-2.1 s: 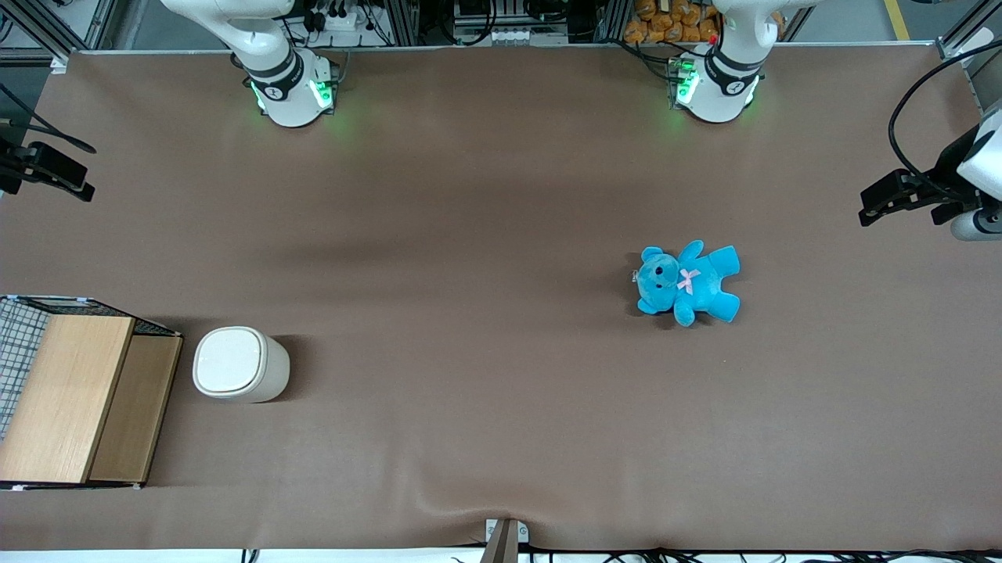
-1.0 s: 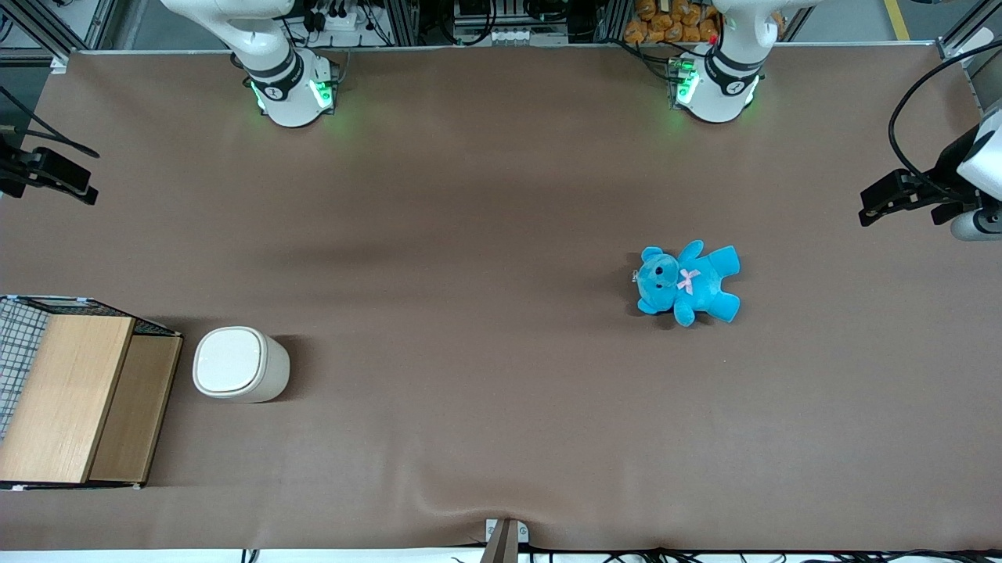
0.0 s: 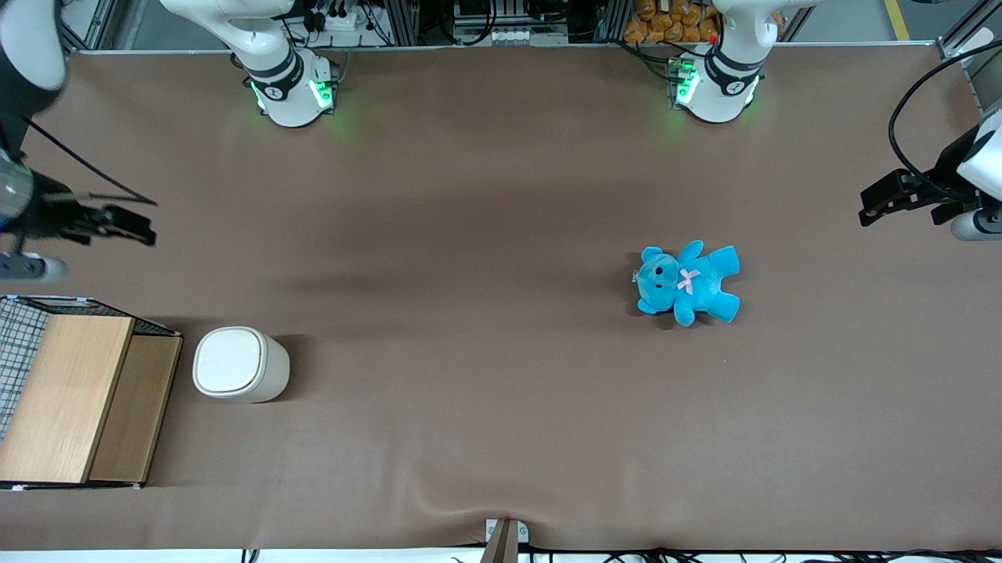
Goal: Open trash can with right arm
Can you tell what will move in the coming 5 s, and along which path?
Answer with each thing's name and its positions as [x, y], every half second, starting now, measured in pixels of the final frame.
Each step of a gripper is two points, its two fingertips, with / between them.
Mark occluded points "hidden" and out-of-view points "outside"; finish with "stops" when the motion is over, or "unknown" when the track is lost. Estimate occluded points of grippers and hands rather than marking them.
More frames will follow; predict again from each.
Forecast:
gripper: [93, 239]/[152, 240] [139, 310]/[191, 306] [174, 335]/[182, 333] [195, 345]/[196, 345] [199, 355]/[199, 355] [204, 358]/[204, 358] [205, 362]/[205, 362] stops

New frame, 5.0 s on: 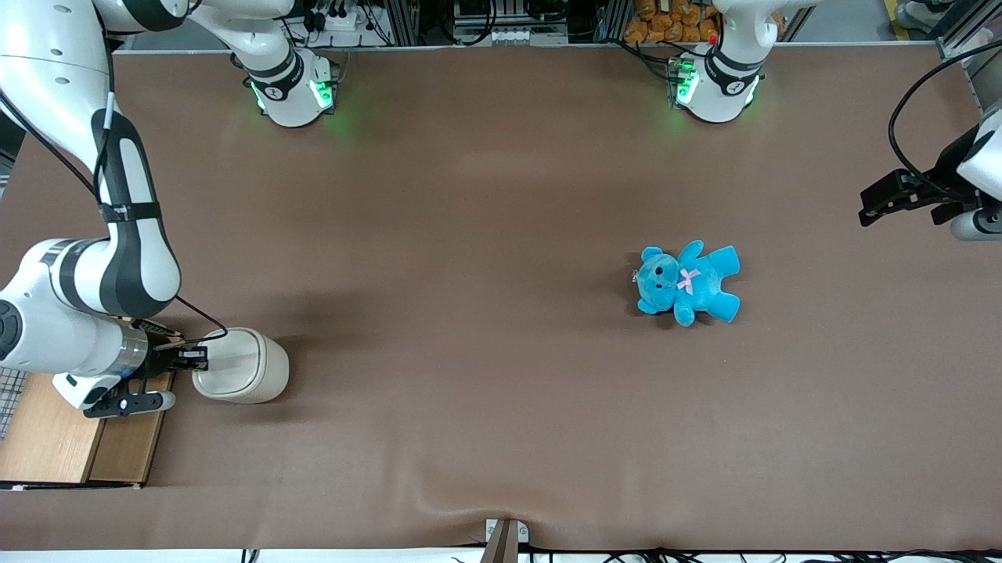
gripper: [206, 366]/[206, 366] [206, 366]/[206, 366] [210, 359]/[211, 359] [219, 352]/[220, 352] [246, 341]/[249, 341] [226, 330]/[259, 330] [161, 300]/[208, 299] [81, 253]/[138, 254] [42, 203]/[101, 207] [33, 193]/[95, 196] [28, 193]/[91, 196]

